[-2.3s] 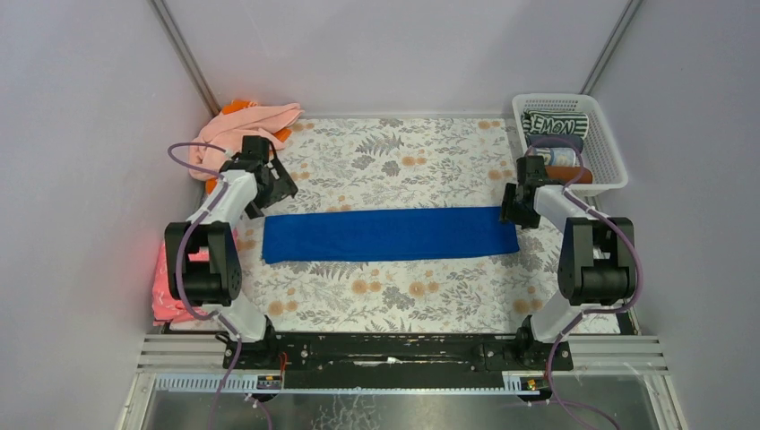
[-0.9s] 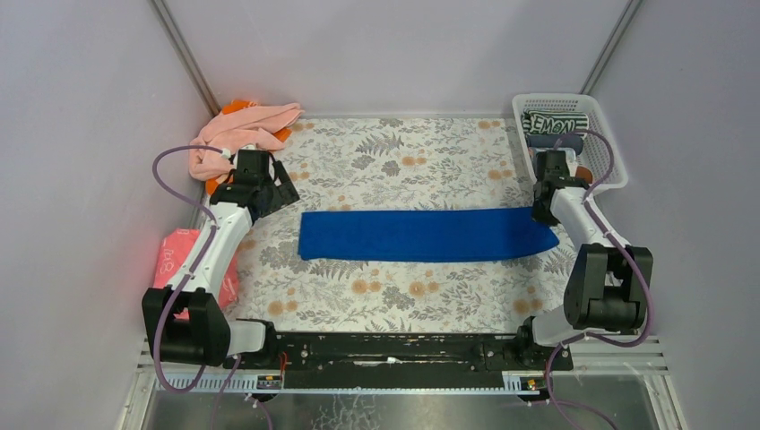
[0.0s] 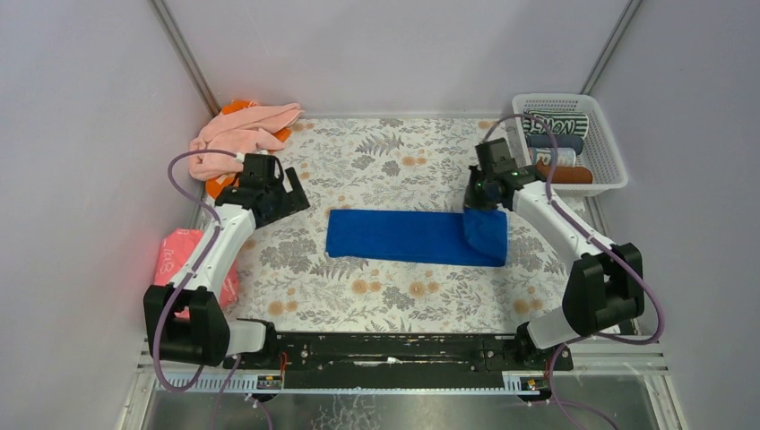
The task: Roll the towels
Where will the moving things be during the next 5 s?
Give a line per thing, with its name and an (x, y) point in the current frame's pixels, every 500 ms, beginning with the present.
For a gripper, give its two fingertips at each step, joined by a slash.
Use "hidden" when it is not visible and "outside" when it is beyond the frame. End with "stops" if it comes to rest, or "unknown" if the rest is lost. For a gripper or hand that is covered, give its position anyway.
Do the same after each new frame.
blue towel: (420, 236) (405, 234) (394, 234) (390, 235) (389, 236) (389, 236) (383, 237) (377, 239) stops
robot's left gripper: (271, 218)/(304, 205) (278, 226)/(310, 213) (281, 229)/(312, 216) (283, 230)/(314, 217) (289, 231)/(318, 219) (320, 236)/(339, 229) (341, 236)/(348, 233) (320, 252)/(330, 249) (326, 212)/(343, 205) (320, 221)/(332, 213) (319, 225)/(338, 214)
robot's right gripper: (465, 206)/(465, 206) (399, 204)/(399, 204) (364, 207)/(364, 207) (347, 214)/(347, 214) (328, 221)/(337, 224) (385, 218)/(400, 221) (422, 234)/(436, 240) (428, 235)/(440, 241) (414, 209)/(424, 215) (425, 209)/(432, 215) (416, 221)/(422, 227)

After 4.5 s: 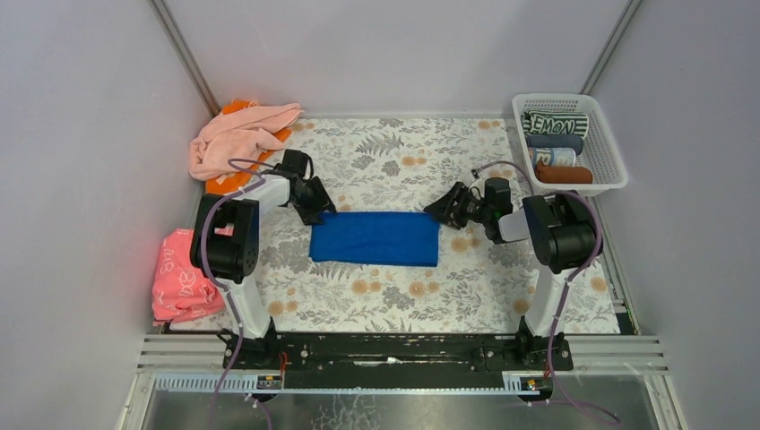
robot's left gripper: (320, 221)/(333, 212) (318, 228)/(338, 216) (309, 238)/(328, 226) (306, 230)/(328, 217) (298, 220)/(326, 204) (299, 217)/(327, 199) (311, 223)/(336, 203) (300, 205)/(324, 183) (304, 228)/(321, 214) (319, 209)/(336, 202) (341, 182)/(367, 180)
robot's right gripper: (425, 209)/(432, 216) (414, 224)/(421, 229) (413, 250)/(420, 255) (420, 256)/(429, 261) (409, 216)/(419, 219) (398, 218)/(408, 222) (398, 217)/(408, 221) (399, 219)/(409, 223) (403, 222)/(414, 226) (404, 256)/(416, 259) (401, 256)/(416, 254)

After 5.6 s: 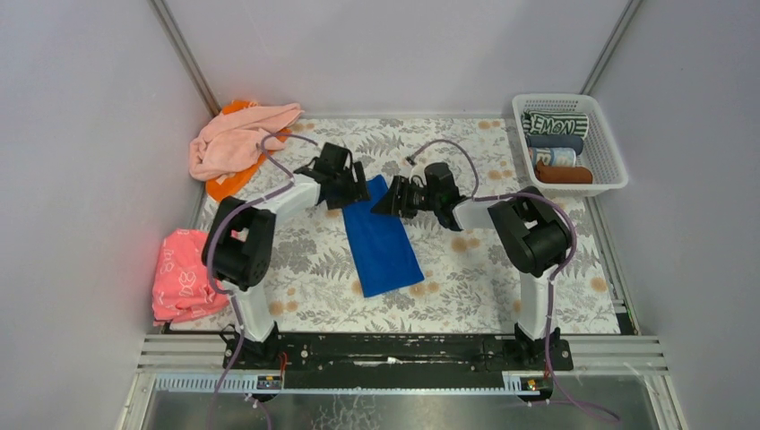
blue towel: (380, 238) (376, 231) (373, 224) (373, 223) (373, 223) (373, 223) (372, 224) (369, 228) stops
robot's left gripper: (345, 203)/(367, 196) (357, 188)/(378, 183) (342, 185)/(370, 177) (341, 239)/(363, 231) (346, 259)/(361, 255) (344, 259)/(359, 255) (341, 258)/(356, 253) (322, 252)/(345, 242) (304, 263)/(330, 244) (306, 275)/(330, 253) (302, 289)/(321, 269)
robot's right gripper: (372, 210)/(382, 211) (389, 209)/(397, 214) (392, 214)/(401, 215) (384, 268)/(395, 257) (383, 282)/(390, 265) (378, 285)/(381, 266) (380, 282)/(381, 272) (371, 284)/(371, 284) stops

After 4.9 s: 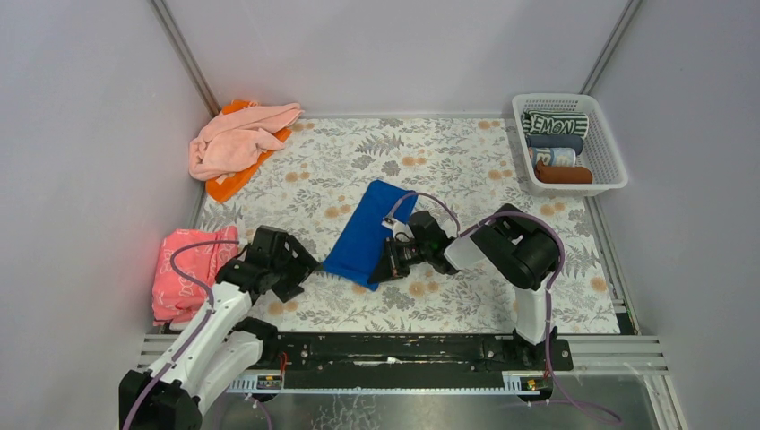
robot's left gripper: (302, 287)/(322, 267) (310, 297)/(328, 277) (320, 281)/(336, 263) (328, 273)/(340, 258) (331, 271)/(341, 258) (331, 271)/(341, 258) (335, 266)/(342, 257) (334, 264)/(343, 255) (312, 275)/(334, 255) (313, 280)/(334, 259) (325, 275)/(340, 260)
robot's right gripper: (369, 281)/(369, 281) (368, 280)/(368, 280) (367, 280)/(368, 280) (363, 262)/(370, 257) (358, 287)/(365, 276) (361, 285)/(367, 272) (367, 284)/(373, 268) (370, 277)/(373, 271) (359, 288)/(359, 288) (364, 284)/(364, 284) (365, 282)/(366, 282)

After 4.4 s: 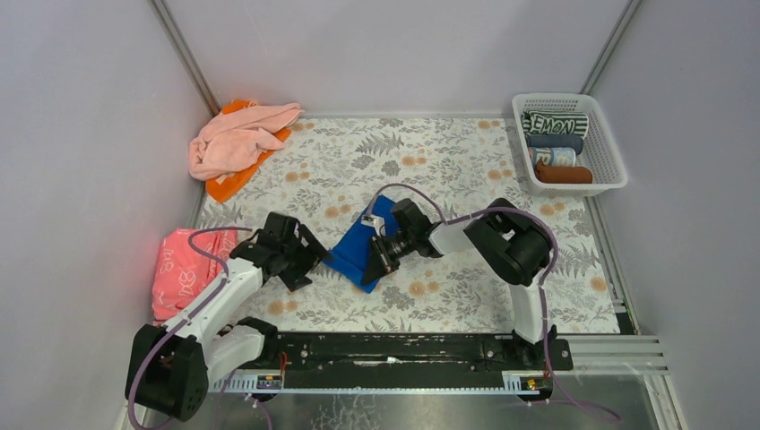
robot's left gripper: (312, 280)/(333, 258) (323, 276)/(340, 259) (330, 269)/(342, 256) (331, 268)/(343, 255) (331, 268)/(344, 255) (326, 270)/(342, 253) (322, 270)/(339, 251) (332, 260)/(347, 243) (335, 259)/(342, 251) stops
robot's right gripper: (363, 283)/(363, 283) (365, 282)/(365, 282) (368, 266)/(374, 263) (359, 281)/(369, 264) (362, 285)/(370, 268) (364, 280)/(365, 279) (364, 280)/(365, 279) (365, 276)/(365, 276) (367, 270)/(374, 269) (359, 276)/(372, 258) (363, 289)/(372, 268)

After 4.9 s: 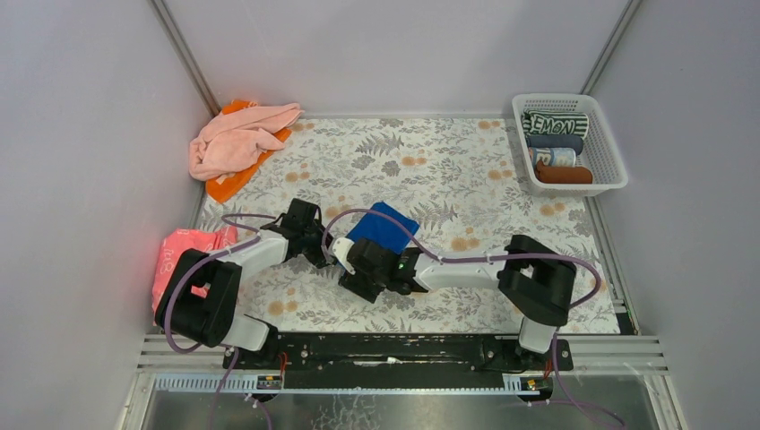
blue towel: (374, 242) (374, 241) (368, 247) (367, 251) (369, 248) (369, 248) (370, 247) (370, 246) (365, 252) (359, 256) (360, 255)
robot's left gripper: (336, 259)/(344, 251) (334, 259)/(344, 249) (318, 255)/(337, 236) (329, 264)/(349, 246) (337, 262)/(351, 249) (338, 259)/(347, 251) (338, 259)/(347, 251) (337, 258)/(346, 249) (324, 256)/(345, 237) (326, 258)/(349, 238) (327, 266)/(347, 248)
robot's right gripper: (362, 289)/(371, 268) (368, 277)/(372, 269) (368, 275)/(368, 275) (373, 277)/(373, 277) (376, 271)/(380, 270) (368, 272)/(380, 253) (371, 283)/(380, 260) (377, 275)/(382, 263) (375, 273)/(375, 273) stops

